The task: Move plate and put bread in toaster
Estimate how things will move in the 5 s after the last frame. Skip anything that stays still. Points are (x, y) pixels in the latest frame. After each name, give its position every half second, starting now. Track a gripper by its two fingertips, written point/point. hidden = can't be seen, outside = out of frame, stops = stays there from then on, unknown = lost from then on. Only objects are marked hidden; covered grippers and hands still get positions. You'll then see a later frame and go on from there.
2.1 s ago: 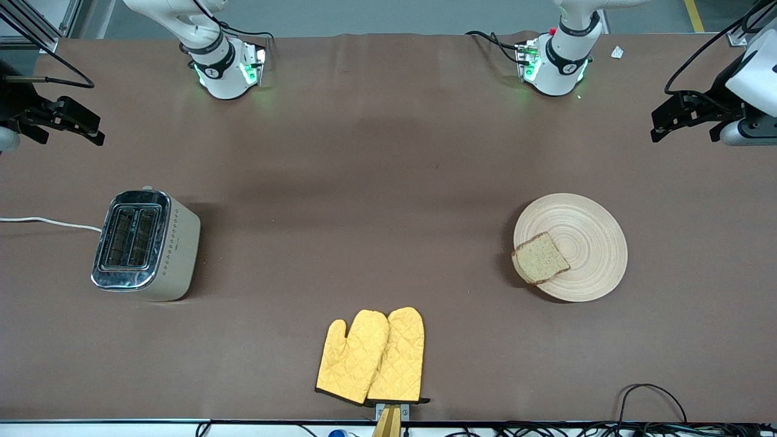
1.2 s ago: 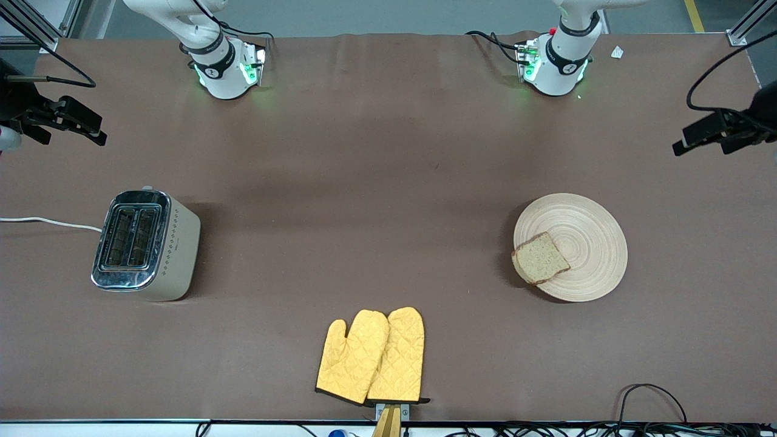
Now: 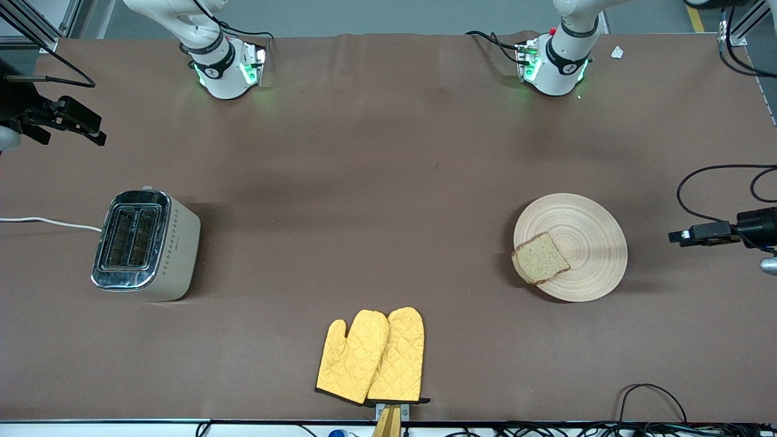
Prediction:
round wooden plate: (571, 246) (571, 246) (571, 246) (571, 246) (571, 246) (565, 247) (545, 248) (526, 248) (491, 242) (443, 230) (403, 221)
slice of bread: (540, 259) (540, 259) (540, 259) (540, 259) (540, 259) (534, 258) (512, 257) (490, 255) (454, 247) (406, 232) (366, 222)
robot's left gripper: (670, 239)/(679, 243) (650, 248)/(651, 252) (634, 249)/(635, 251) (626, 249)/(628, 251) (617, 250)/(618, 251) (612, 248)/(612, 249) (606, 254)/(606, 254) (587, 264)/(588, 265) (528, 259)/(528, 261) (480, 242)/(481, 244) (436, 241)/(437, 243)
robot's right gripper: (51, 140)/(103, 141) (51, 140)/(103, 141) (52, 140)/(103, 141) (52, 140)/(104, 141) (53, 140)/(104, 141) (53, 140)/(104, 141) (52, 140)/(104, 141) (52, 140)/(103, 141) (53, 140)/(104, 141) (137, 178)/(178, 175) (224, 205)/(258, 206)

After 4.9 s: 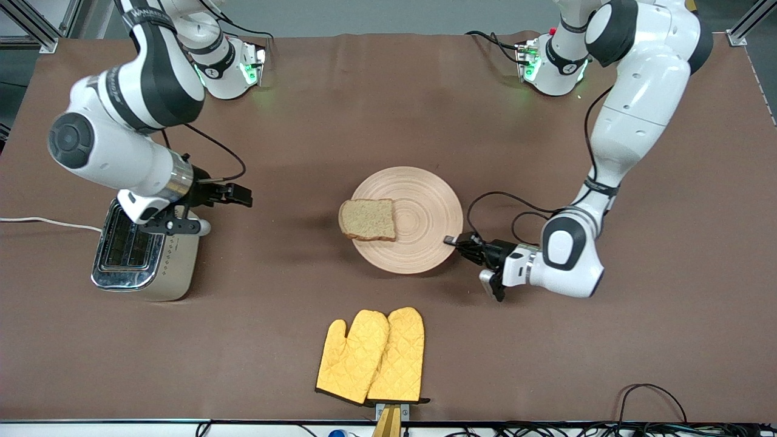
round wooden plate: (406, 220) (391, 228) stops
slice of bread: (368, 220) (357, 229) (353, 233) (354, 233) (356, 233) (361, 234) (362, 234) (364, 234) (368, 234) stops
robot's left gripper: (444, 239)/(444, 240) (423, 243)/(426, 247) (442, 262)/(456, 269) (518, 287)/(542, 290) (570, 249)/(612, 249) (652, 199)/(705, 194) (668, 159)/(721, 155) (651, 152)/(704, 150) (658, 151)/(711, 148) stops
robot's right gripper: (214, 203)/(249, 203) (247, 215)/(277, 219) (288, 212)/(317, 213) (306, 223)/(333, 225) (318, 232)/(335, 234) (331, 232)/(336, 232) (333, 232)/(335, 232) (329, 228)/(348, 229) (340, 229)/(352, 230) stops

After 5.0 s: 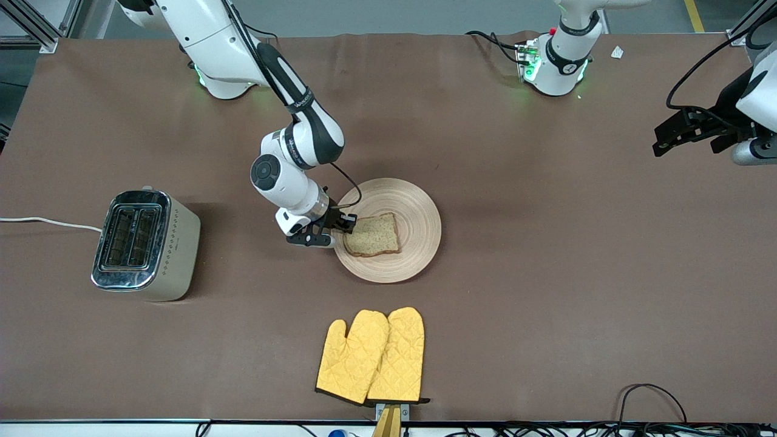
slice of bread: (371, 235) (373, 235) (328, 226) (232, 211) hidden hidden hidden (110, 237) (120, 242) (128, 246) (133, 243)
robot's right gripper: (347, 230)/(350, 230) (351, 230)/(352, 230) (302, 222)/(303, 221) (192, 199)/(194, 199) (107, 215)/(109, 216) (81, 235)/(82, 236) (85, 216)/(87, 217) (95, 216)/(97, 217) (103, 220)/(105, 220) (118, 229)/(120, 230) (125, 226)/(153, 238)

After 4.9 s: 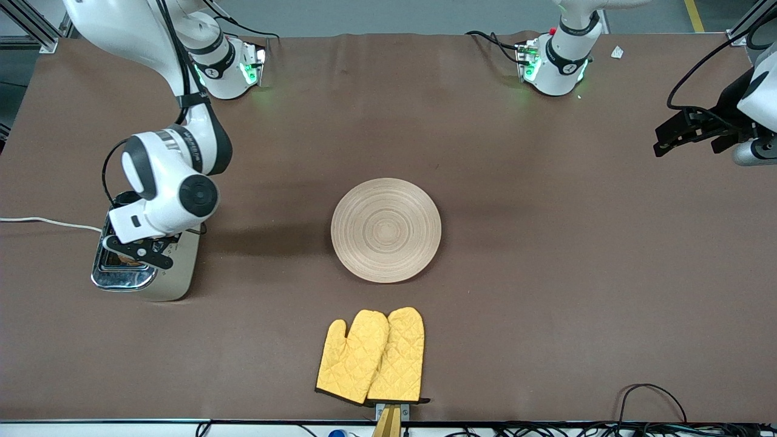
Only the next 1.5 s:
robot's right gripper: (120, 227)/(142, 237) (126, 216)/(169, 234) (69, 202)/(116, 213) (23, 164)/(73, 167)

